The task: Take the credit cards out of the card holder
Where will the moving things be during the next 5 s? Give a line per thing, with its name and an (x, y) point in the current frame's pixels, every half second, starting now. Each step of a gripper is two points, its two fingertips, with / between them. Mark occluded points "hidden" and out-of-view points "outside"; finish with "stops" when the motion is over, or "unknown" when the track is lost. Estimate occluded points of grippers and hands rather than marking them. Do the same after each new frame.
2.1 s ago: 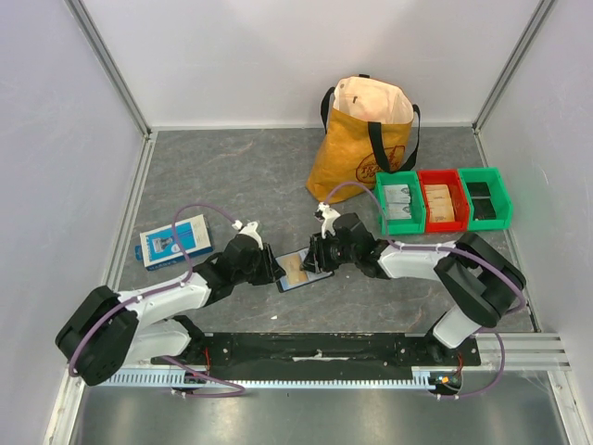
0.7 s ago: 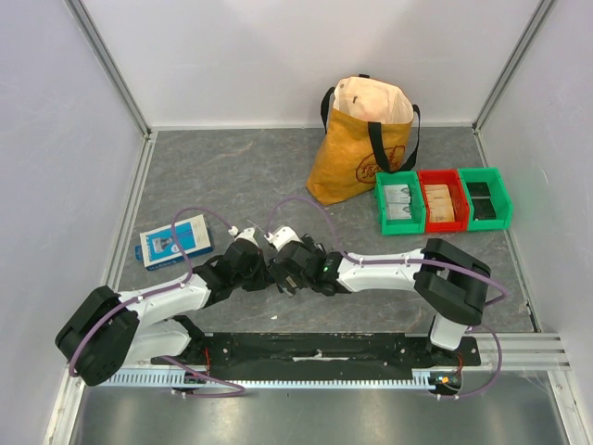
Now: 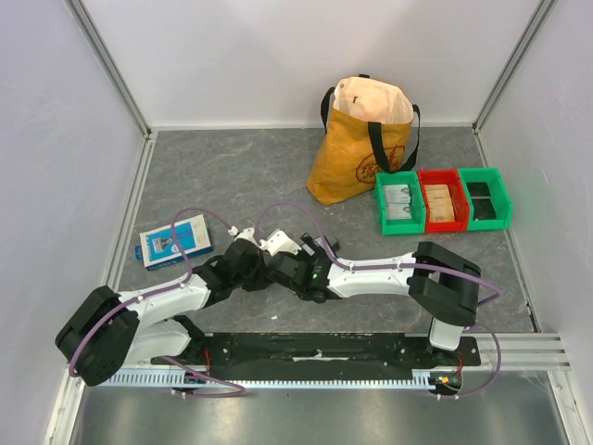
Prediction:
silver credit card: hidden hidden (305, 258) (306, 258) (307, 258) (307, 257) (309, 257) (307, 262) (300, 270) stops
gold credit card: hidden hidden (322, 249) (323, 250) (323, 250) (324, 249) (325, 250) (322, 255) (315, 263) stops
robot's left gripper: (273, 280)/(273, 280) (273, 278)/(274, 278) (281, 269)/(284, 269) (298, 257)/(298, 257) (295, 265)/(295, 265) (295, 265)/(295, 265) (290, 270)/(290, 270) (291, 260)/(296, 259) (291, 270)/(292, 270) (290, 275)/(290, 275) (290, 276)/(290, 276)
robot's right gripper: (297, 272)/(319, 252) (315, 246)/(339, 229) (333, 243)/(360, 229) (310, 236)/(322, 231) (314, 251)/(317, 250) (313, 254)/(313, 254) (319, 252)/(319, 252) (314, 263)/(314, 263) (309, 263)/(309, 263) (309, 267)/(309, 267) (305, 267)/(305, 267)

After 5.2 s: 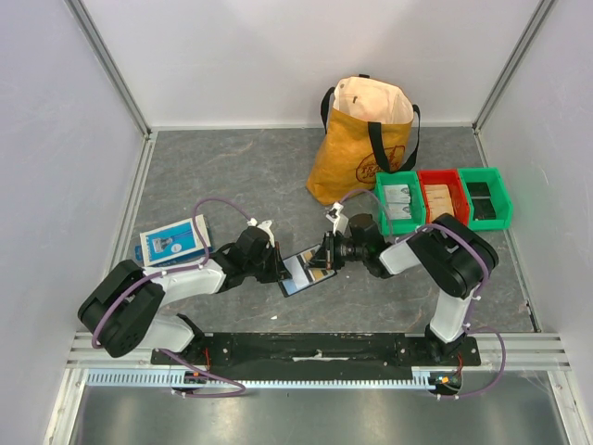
silver credit card: (301, 270) (315, 257) (322, 243) (324, 233) (327, 231) (330, 229) (329, 226) (314, 212) (310, 227) (315, 224) (315, 224)
robot's left gripper: (290, 276)/(290, 276) (289, 277)/(289, 277) (276, 254)/(294, 258) (306, 240)/(320, 264) (323, 232)/(334, 254) (329, 230)/(335, 242) (327, 229)/(327, 229) (310, 218)/(310, 218) (310, 230)/(310, 230) (315, 228)/(315, 228) (315, 229)/(315, 229)
robot's right gripper: (307, 265)/(307, 265) (324, 252)/(324, 252) (329, 234)/(329, 234) (332, 230)/(332, 230) (335, 228)/(335, 228) (337, 228)/(337, 228) (338, 223)/(343, 224) (346, 222)/(352, 220) (331, 234)/(335, 230) (324, 235)/(326, 233) (323, 231)/(324, 229)

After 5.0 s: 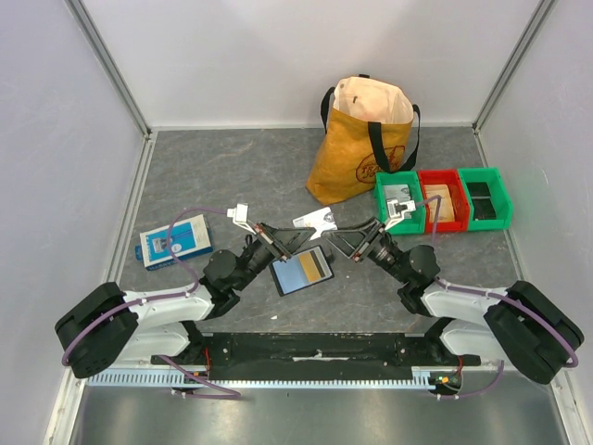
silver credit card: (315, 223) (315, 226) (354, 206) (390, 200) (397, 198) (397, 199) (397, 203) (398, 205) stops
robot's left gripper: (315, 228)/(315, 228) (316, 231)/(316, 231) (290, 234)/(301, 230) (262, 238)/(285, 235) (254, 241)/(276, 240) (254, 242)/(275, 241) (267, 251)/(285, 251) (284, 260)/(299, 258) (292, 263)/(305, 259) (297, 268)/(309, 264) (299, 268)/(309, 264)
robot's right gripper: (323, 232)/(324, 230) (326, 226)/(326, 226) (361, 206)/(361, 206) (408, 193)/(408, 193) (398, 192)/(398, 192) (403, 186)/(413, 191) (391, 193)/(405, 195) (323, 242)/(327, 240) (318, 263)/(319, 262) (323, 267)/(323, 267) (325, 266)/(325, 266)

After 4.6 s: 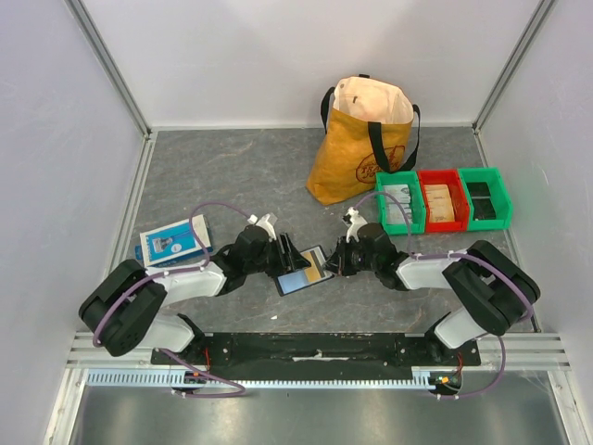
gold credit card: (314, 266) (314, 266) (313, 266) (312, 266) (312, 266) (312, 266) (312, 266) (311, 267) (310, 267) (302, 270) (294, 273)
robot's left gripper: (298, 268)/(310, 264) (299, 267)/(309, 264) (301, 267)/(308, 264) (304, 267)/(308, 265) (304, 270)/(304, 270) (306, 270)/(307, 269) (303, 271)/(303, 271) (300, 273)/(307, 269) (304, 270)/(304, 270) (295, 272)/(295, 272) (288, 275)/(288, 275)

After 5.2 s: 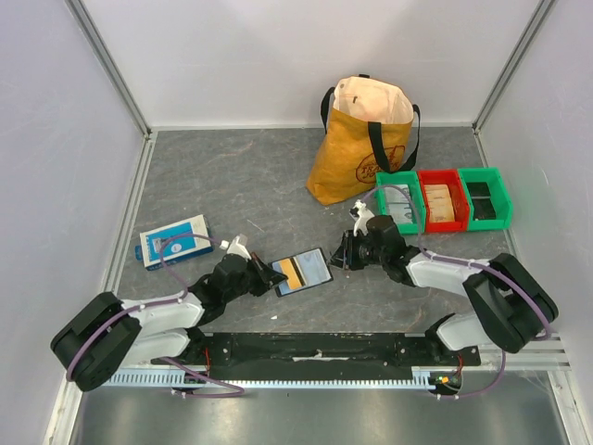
gold credit card: (292, 273) (288, 267) (289, 264) (295, 261) (294, 258) (293, 250) (292, 238) hidden (304, 226) (311, 219) (342, 212)
robot's left gripper: (286, 276)/(286, 276) (280, 268)/(280, 268) (282, 267)/(282, 267) (287, 266)/(287, 266) (286, 259)/(296, 264) (296, 267)/(297, 267) (293, 240)/(293, 240) (289, 229)/(289, 229) (299, 226)/(299, 226) (295, 218)/(305, 235) (267, 191)/(288, 206)
robot's right gripper: (328, 262)/(332, 261) (312, 256)/(320, 252) (298, 257)/(303, 253) (298, 255)/(298, 255) (296, 252)/(296, 252) (297, 252)/(297, 252) (307, 234)/(308, 228) (320, 209)/(333, 211) (303, 219)/(317, 224) (313, 222)/(313, 222) (344, 213)/(344, 213)

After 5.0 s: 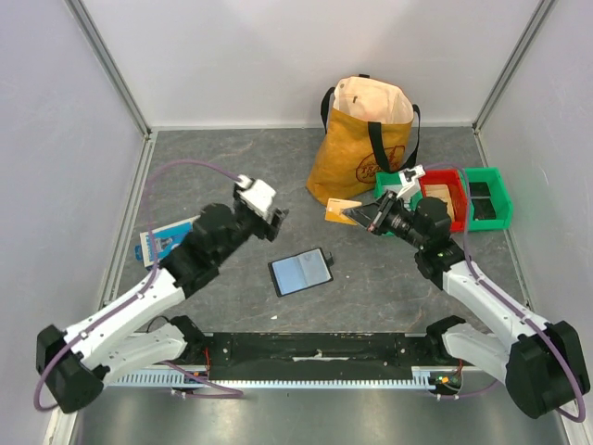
gold credit card: (343, 211) (329, 220) (321, 227) (316, 228) (314, 225) (315, 223) (335, 215) (397, 196) (442, 197) (441, 192) (440, 190)
robot's left gripper: (267, 193)/(289, 210) (305, 213)/(311, 224) (311, 217)/(312, 220) (303, 225)/(303, 225) (302, 216)/(302, 216) (301, 219)/(301, 219) (296, 222)/(298, 221) (252, 213)/(274, 209) (221, 223)/(249, 223) stops
robot's right gripper: (345, 211)/(345, 211) (331, 219)/(331, 219) (322, 229)/(322, 229) (321, 233)/(320, 226) (310, 238)/(312, 233) (311, 230)/(313, 225) (326, 216)/(326, 216) (405, 195)/(405, 195) (446, 200)/(446, 200) (441, 188)/(441, 188) (442, 190)/(442, 190)

